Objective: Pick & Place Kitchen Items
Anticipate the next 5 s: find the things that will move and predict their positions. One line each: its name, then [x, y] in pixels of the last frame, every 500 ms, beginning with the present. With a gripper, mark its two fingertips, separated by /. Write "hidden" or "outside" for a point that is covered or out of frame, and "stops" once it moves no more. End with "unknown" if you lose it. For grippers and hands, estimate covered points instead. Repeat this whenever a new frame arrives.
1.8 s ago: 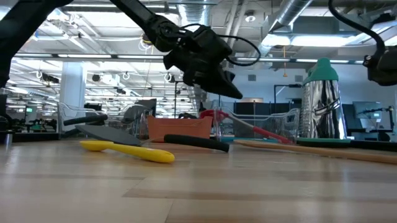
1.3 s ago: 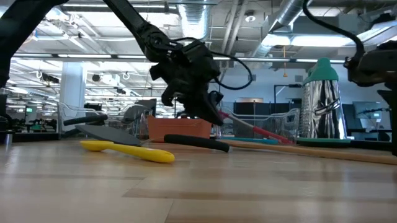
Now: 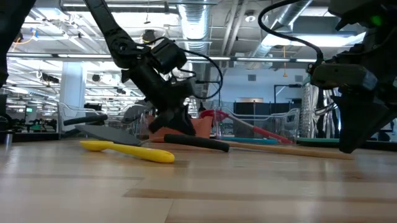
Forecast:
robot's left gripper: [194, 134]/[194, 135] [194, 117]/[194, 117] [194, 127]/[194, 127] [187, 133]/[187, 133] [186, 145]/[188, 142] [185, 143]/[191, 136] [187, 142]/[192, 135] [183, 144]/[187, 138] [186, 140]/[190, 133] [191, 144]/[194, 139] [199, 137]/[200, 137]

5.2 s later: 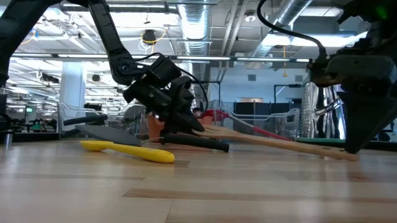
wooden fork spatula: [273, 142] [276, 140] [279, 138] [279, 137] [279, 137] [279, 136] [279, 120] [273, 87] [252, 64] [248, 78] [249, 100]
robot's left gripper: [202, 133]/[202, 132] [204, 122]/[204, 122] [204, 121]/[204, 121] [204, 120]/[204, 120] [204, 121]/[204, 121] [204, 114]/[205, 113] [201, 40]/[201, 38] [169, 23]/[169, 23] [150, 36]/[150, 36] stops
robot's right gripper: [348, 154]/[348, 154] [302, 118]/[302, 119] [267, 135]/[276, 134] [260, 154]/[267, 152] [261, 152]/[264, 151] [262, 151]/[264, 150] [262, 139]/[265, 138] [259, 95]/[262, 96] [242, 67]/[245, 67] [238, 94]/[240, 92] [241, 117]/[243, 116]

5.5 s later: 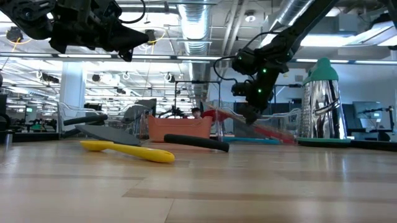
robot's left gripper: [148, 38]/[148, 38] [148, 38]/[148, 37] [148, 37]/[148, 37] [148, 38]/[148, 38] [148, 38]/[148, 38] [164, 38]/[164, 38] [187, 95]/[187, 94] [159, 123]/[159, 123] [165, 122]/[162, 122] [168, 119]/[161, 120] [171, 117]/[164, 118]
robot's right gripper: [246, 125]/[249, 121] [243, 110]/[246, 104] [242, 95]/[242, 94] [220, 70]/[220, 70] [231, 55]/[231, 55] [253, 43]/[253, 43] [266, 36]/[266, 36] [282, 32]/[282, 32] stops

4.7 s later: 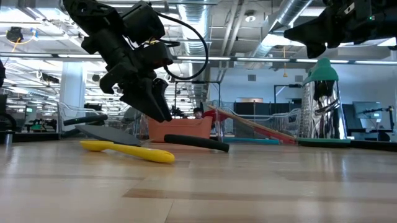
gray turner with black handle: [150, 138] [150, 138] [150, 138] [150, 138] [151, 139] [151, 139] [156, 135] [158, 126] [147, 98] [136, 71] [124, 86]
robot's left gripper: [169, 119]/[162, 119] [173, 116]/[166, 117] [174, 116]/[166, 115] [171, 137]/[164, 138] [172, 146]/[167, 148] [172, 146]/[169, 147] [172, 146]/[169, 147] [180, 123]/[178, 124] [172, 53]/[173, 55] [143, 47]/[146, 49] [131, 79]/[133, 82]

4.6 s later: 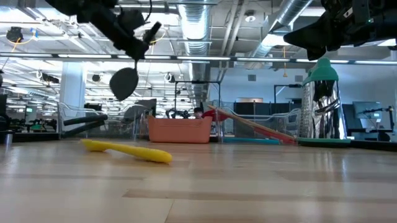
gray turner with black handle: [133, 65] [122, 88] [112, 99] [113, 105] [114, 109] [114, 109] [116, 110] [117, 111] [119, 111] stops
robot's left gripper: [141, 54]/[143, 56] [129, 84]/[132, 86] [120, 90]/[122, 93] [112, 102]/[115, 105] [115, 105]/[118, 107] [119, 104]/[122, 107] [121, 104]/[127, 109] [129, 102]/[136, 106] [131, 103]/[138, 106] [131, 107]/[138, 110] [132, 104]/[139, 108]

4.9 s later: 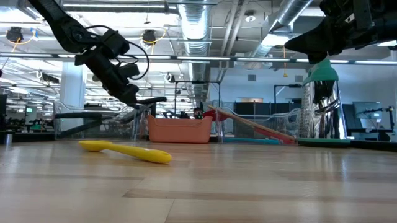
robot's left gripper: [132, 104]/[138, 109] [124, 100]/[133, 107] [127, 97]/[138, 106] [136, 67]/[145, 60] [148, 34]/[143, 13] [164, 59]/[152, 45] [117, 118]/[102, 105] [93, 125]/[81, 116] [94, 124]/[84, 118] [96, 124]/[87, 118] [105, 124]/[97, 120]
robot's right gripper: [285, 44]/[285, 44] [285, 44]/[285, 44] [285, 45]/[285, 45] [285, 44]/[285, 44] [285, 44]/[285, 44] [285, 44]/[285, 44] [284, 43]/[284, 43] [274, 42]/[274, 42] [228, 44]/[228, 44] [171, 85]/[171, 85] [154, 119]/[154, 119]

